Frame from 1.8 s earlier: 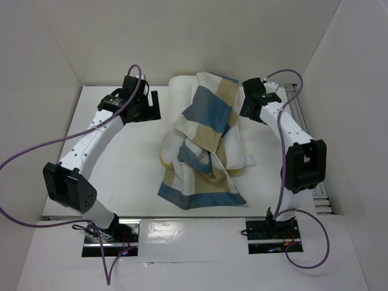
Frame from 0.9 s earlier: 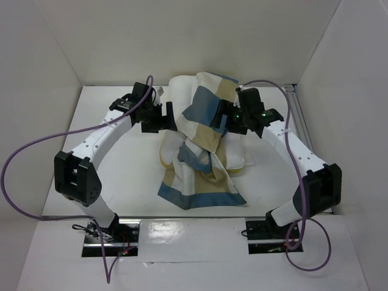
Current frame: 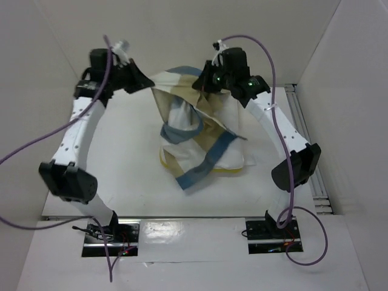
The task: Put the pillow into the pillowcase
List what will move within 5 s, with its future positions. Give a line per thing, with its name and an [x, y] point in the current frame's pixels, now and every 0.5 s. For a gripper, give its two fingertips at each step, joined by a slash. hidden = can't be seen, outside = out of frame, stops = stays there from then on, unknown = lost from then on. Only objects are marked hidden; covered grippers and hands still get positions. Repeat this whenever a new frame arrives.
white pillow with yellow edge: [203, 124] [203, 124] [203, 124] [206, 121] [227, 122] [228, 130] [233, 134] [238, 138] [241, 141] stops
blue, tan and white checked pillowcase: [191, 120] [143, 130] [122, 136] [123, 137] [124, 138] [123, 137] [123, 137] [122, 137] [121, 137] [121, 136] [132, 113]
robot's left gripper: [154, 84]/[154, 84] [106, 65]/[106, 65] [116, 97]/[116, 97] [115, 94]/[115, 94] [119, 90]/[119, 90] [121, 91]/[121, 91] [120, 91]/[120, 91] [121, 92]/[121, 92] [121, 91]/[121, 91] [120, 90]/[120, 90] [114, 82]/[114, 82]
robot's right gripper: [193, 87]/[193, 87] [145, 71]/[148, 70] [213, 126]/[232, 129] [229, 151]/[238, 153] [285, 130]/[285, 130] [211, 160]/[227, 162] [219, 112]/[238, 116] [252, 118]/[252, 118] [242, 127]/[260, 136] [146, 154]/[162, 148] [152, 129]/[152, 129]

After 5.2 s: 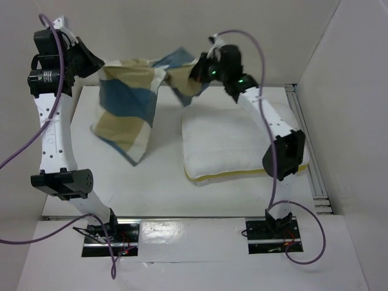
white pillow with yellow edge: [244, 142] [244, 142] [244, 142] [244, 142] [244, 142] [244, 142] [244, 142] [244, 142] [248, 142] [255, 139] [255, 139]
blue, tan and white checked pillowcase: [139, 98] [164, 99] [172, 135] [172, 135] [172, 135] [172, 134] [176, 125] [177, 125] [181, 122] [184, 120] [184, 120]
robot's left gripper: [102, 62]/[102, 62] [115, 57]/[115, 57] [128, 124]/[142, 116] [116, 180]/[130, 167] [124, 198]/[137, 183] [134, 191]/[134, 191] [122, 140]/[122, 140] [119, 134]/[119, 134] [115, 126]/[115, 126] [111, 118]/[111, 118] [112, 118]/[112, 118]
robot's right gripper: [185, 76]/[185, 76] [209, 95]/[209, 95] [233, 116]/[253, 117] [212, 133]/[233, 132] [213, 138]/[234, 136] [214, 140]/[235, 138] [201, 147]/[221, 145] [209, 151]/[223, 151] [223, 147]/[223, 147] [232, 138]/[233, 138] [225, 139]/[237, 139]

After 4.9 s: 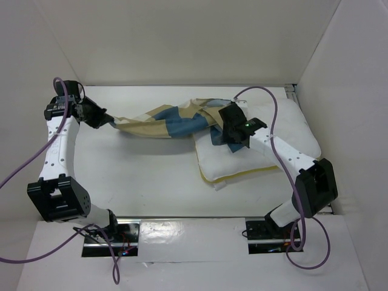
blue, tan and white checked pillowcase: [184, 120] [184, 120] [184, 120] [187, 112] [196, 90] [195, 75] [174, 79] [160, 85] [146, 109] [142, 117] [139, 122]
robot's left gripper: [112, 118]/[112, 118] [112, 118]/[112, 118] [113, 118]/[113, 118] [113, 114]/[113, 114] [100, 65]/[100, 65] [66, 42]/[66, 42] [75, 38]/[75, 38] [60, 31]/[60, 31] [57, 95]/[56, 91] [81, 108]/[83, 102] [147, 133]/[163, 128]
robot's right gripper: [228, 138]/[236, 139] [225, 151]/[237, 149] [230, 146]/[237, 145] [238, 140]/[238, 140] [276, 56]/[276, 56] [293, 33]/[293, 33] [246, 25]/[246, 25] [258, 12]/[258, 12] [195, 138]/[195, 138] [204, 145]/[212, 143] [207, 147]/[226, 144]

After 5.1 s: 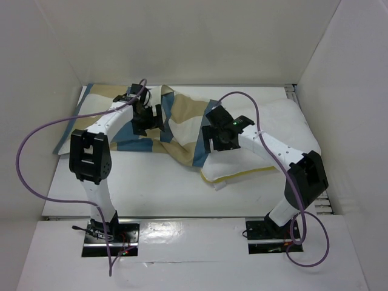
white pillow with yellow edge: [255, 139] [255, 139] [256, 140] [260, 133] [266, 120] [262, 107] [260, 113] [264, 111] stops
blue, tan and white checked pillowcase: [138, 123] [139, 123] [138, 122] [136, 121] [134, 120] [129, 128] stops
robot's left gripper: [147, 135]/[164, 131] [148, 143]/[161, 139] [152, 138]/[152, 138] [139, 129]/[139, 129] [133, 136]/[133, 136] [133, 166]/[141, 163] [172, 152]/[185, 152] [181, 161]/[196, 162] [189, 160]/[189, 160] [186, 168]/[197, 170] [183, 162]/[199, 165]
robot's right gripper: [209, 151]/[229, 148] [210, 151]/[230, 148] [205, 163]/[224, 155] [206, 167]/[222, 160] [230, 134]/[230, 134] [227, 103]/[227, 103] [234, 111]/[234, 111] [242, 111]/[242, 111] stops

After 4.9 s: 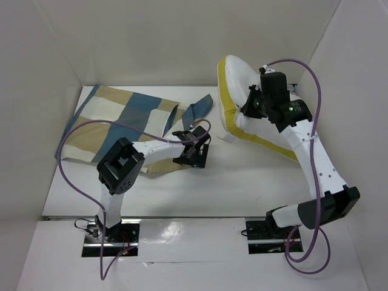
white pillow with yellow edge: [265, 110] [266, 110] [266, 110] [265, 110] [264, 111] [264, 112] [263, 112] [263, 113] [246, 127] [227, 144] [221, 142]
blue, tan and white checked pillowcase: [129, 129] [131, 130] [136, 132] [142, 137] [142, 137] [142, 137] [142, 137] [142, 137] [142, 136] [143, 135] [147, 135]
robot's left gripper: [182, 163]/[200, 166] [193, 160]/[193, 160] [194, 173]/[194, 173] [183, 162]/[183, 162] [155, 142]/[169, 142] [155, 143]/[166, 143] [157, 142]/[160, 142] [157, 142]/[157, 142] [158, 128]/[158, 128] [156, 126]/[156, 126] [162, 130]/[162, 130]
robot's right gripper: [243, 109]/[243, 109] [245, 109]/[245, 109] [246, 108]/[246, 108] [245, 109]/[245, 109] [241, 110]/[241, 110] [239, 111]/[239, 111] [239, 111]/[239, 111] [239, 111]/[239, 111] [198, 137]/[198, 137] [190, 157]/[190, 157] [182, 149]/[182, 149]

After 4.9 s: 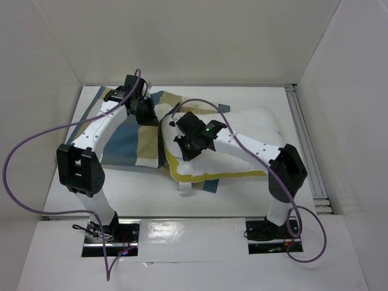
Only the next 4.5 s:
white pillow with yellow edge: [222, 144] [220, 135] [224, 128] [224, 128] [224, 128] [223, 127] [222, 126] [222, 124] [225, 125] [226, 126]
blue, tan and white checked pillowcase: [145, 135] [150, 136] [151, 128] [152, 127] [152, 127] [153, 127] [156, 124] [158, 122] [161, 122] [162, 123]
robot's left gripper: [159, 125]/[159, 125] [163, 136]/[163, 136] [163, 138]/[163, 138] [155, 133]/[170, 129] [160, 131]/[170, 129] [163, 131]/[163, 131] [165, 128]/[165, 128] [172, 131]/[172, 131] [169, 133]/[169, 133] [173, 132]/[173, 132]
robot's right gripper: [185, 158]/[185, 158] [177, 138]/[177, 138] [181, 131]/[181, 131] [180, 133]/[180, 133] [181, 133]/[181, 133] [182, 133]/[182, 133] [179, 127]/[179, 127] [173, 128]/[173, 128] [176, 120]/[188, 126] [214, 123]/[234, 127]

